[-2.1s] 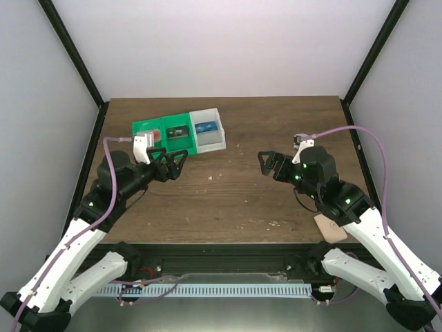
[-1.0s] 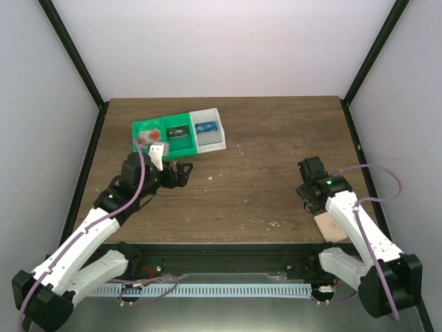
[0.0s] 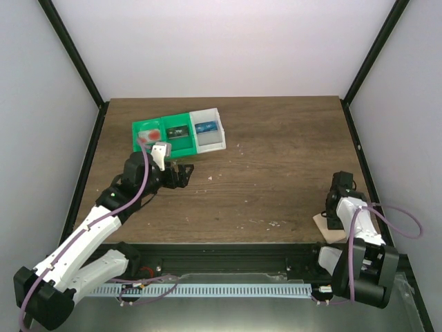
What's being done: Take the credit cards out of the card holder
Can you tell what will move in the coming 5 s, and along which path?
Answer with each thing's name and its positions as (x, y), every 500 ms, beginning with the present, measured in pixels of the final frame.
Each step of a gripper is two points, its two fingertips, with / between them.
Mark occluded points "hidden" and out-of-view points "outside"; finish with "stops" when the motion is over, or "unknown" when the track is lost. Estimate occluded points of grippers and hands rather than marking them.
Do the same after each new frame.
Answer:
beige card holder: (329, 227) (320, 218) (281, 191) (262, 193) (263, 194) (263, 195) (260, 195) (250, 196) (250, 196) (250, 196) (242, 197)
robot's left gripper: (172, 162)/(195, 166) (172, 163)/(195, 166) (175, 165)/(197, 167) (196, 179)/(208, 180) (211, 187)/(220, 187) (212, 191)/(220, 190) (211, 193)/(220, 191) (204, 193)/(212, 190) (204, 199)/(212, 194) stops
robot's right gripper: (335, 214)/(337, 227) (327, 203)/(331, 215) (277, 175)/(282, 185) (259, 182)/(268, 190) (259, 179)/(271, 183) (261, 185)/(275, 189) (258, 192)/(270, 195) (252, 193)/(262, 194) (248, 189)/(253, 190) (247, 193)/(253, 193) (250, 192)/(251, 192)

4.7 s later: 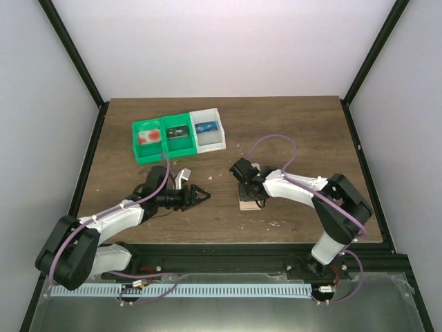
beige card holder: (250, 196) (234, 199) (218, 202) (211, 205) (213, 206) (219, 205) (223, 204) stops
robot's left gripper: (204, 200)/(212, 196) (202, 199)/(211, 196) (204, 203)/(209, 200) (204, 204)/(213, 200) (202, 205)/(211, 202) stops
robot's right gripper: (248, 193)/(252, 193) (240, 194)/(241, 194) (222, 190)/(223, 189) (216, 195)/(216, 195) (218, 191)/(218, 191) (241, 194)/(241, 194) (254, 201)/(254, 201) (248, 197)/(258, 199) (228, 189)/(234, 189) (241, 203)/(241, 203) (243, 205)/(243, 205)

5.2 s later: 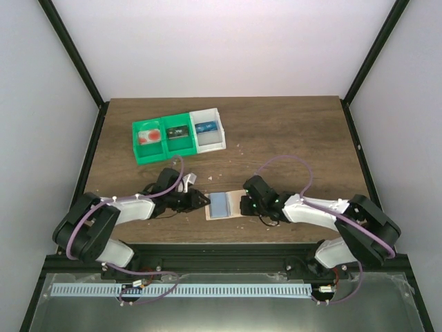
beige card holder: (227, 205) (226, 205) (227, 206) (226, 206) (224, 208) (223, 210) (223, 210) (222, 210) stops
robot's left gripper: (206, 204)/(211, 202) (193, 193)/(201, 190) (186, 198)/(194, 194) (187, 199)/(194, 195) (189, 202)/(196, 198) (192, 202)/(199, 198) (193, 202)/(199, 199) (193, 203)/(199, 199) (194, 204)/(200, 200) (196, 205)/(202, 202) (197, 206)/(203, 203)
robot's right gripper: (240, 205)/(244, 205) (217, 196)/(232, 195) (209, 203)/(228, 200) (211, 205)/(225, 203) (211, 207)/(225, 205) (210, 207)/(223, 207) (209, 207)/(223, 207) (209, 207)/(222, 207) (208, 207)/(222, 206) (209, 207)/(220, 206) (222, 205)/(235, 204)

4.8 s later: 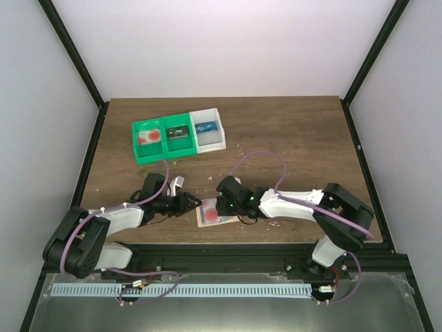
red and white credit card: (211, 211) (211, 211) (211, 211) (212, 210) (212, 210) (212, 210) (212, 210) (212, 210) (212, 210) (214, 210) (221, 211)
robot's left gripper: (197, 206)/(203, 203) (199, 204)/(204, 201) (201, 206)/(206, 202) (202, 207)/(208, 203) (203, 206)/(209, 202) (204, 200)/(211, 196) (207, 204)/(213, 200) (207, 204)/(213, 199) (205, 205)/(212, 200) (210, 206)/(216, 201) (226, 204)/(232, 200)
robot's right gripper: (217, 205)/(229, 205) (226, 197)/(233, 197) (216, 208)/(220, 208) (219, 212)/(219, 212) (218, 212)/(219, 212) (218, 212)/(219, 212) (218, 212)/(219, 212) (218, 212)/(219, 212) (218, 212)/(219, 212) (217, 212)/(221, 212) (236, 209)/(241, 209)

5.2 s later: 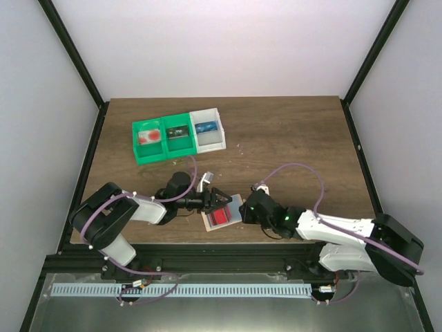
beige card holder: (223, 213) (224, 213) (224, 213) (223, 213) (222, 213) (215, 213) (208, 214) stops
red and white credit card: (224, 211) (233, 210) (231, 210) (231, 209) (231, 209) (224, 211) (218, 213) stops
robot's left gripper: (228, 204)/(233, 199) (226, 203)/(232, 199) (216, 207)/(223, 203) (210, 201)/(219, 197) (220, 205)/(228, 201) (215, 204)/(223, 201) (209, 207)/(216, 203) (207, 211)/(214, 206) stops
robot's right gripper: (240, 207)/(246, 208) (238, 202)/(246, 203) (234, 209)/(241, 209) (234, 206)/(242, 207) (240, 209)/(247, 209) (230, 214)/(235, 214) (222, 213)/(226, 213) stops

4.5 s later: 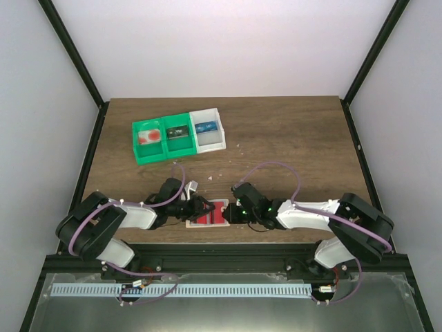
red and white credit card: (218, 213) (217, 213) (216, 212) (215, 212) (209, 210) (206, 196) (210, 189) (212, 191) (212, 188) stops
robot's left gripper: (210, 211)/(216, 208) (210, 211)/(216, 208) (212, 211)/(213, 211) (211, 210)/(211, 210) (205, 209)/(205, 209) (199, 190)/(199, 190) (206, 188)/(206, 188) (208, 192)/(208, 192) (199, 181)/(204, 178) (198, 183)/(202, 182) (199, 186)/(199, 185)
robot's right gripper: (222, 214)/(225, 214) (221, 216)/(223, 216) (221, 216)/(223, 216) (221, 216)/(223, 216) (222, 216)/(223, 216) (218, 201)/(222, 199) (215, 216)/(219, 204) (213, 205)/(215, 197) (221, 191)/(221, 191) (225, 193)/(225, 193) (224, 186)/(224, 186)

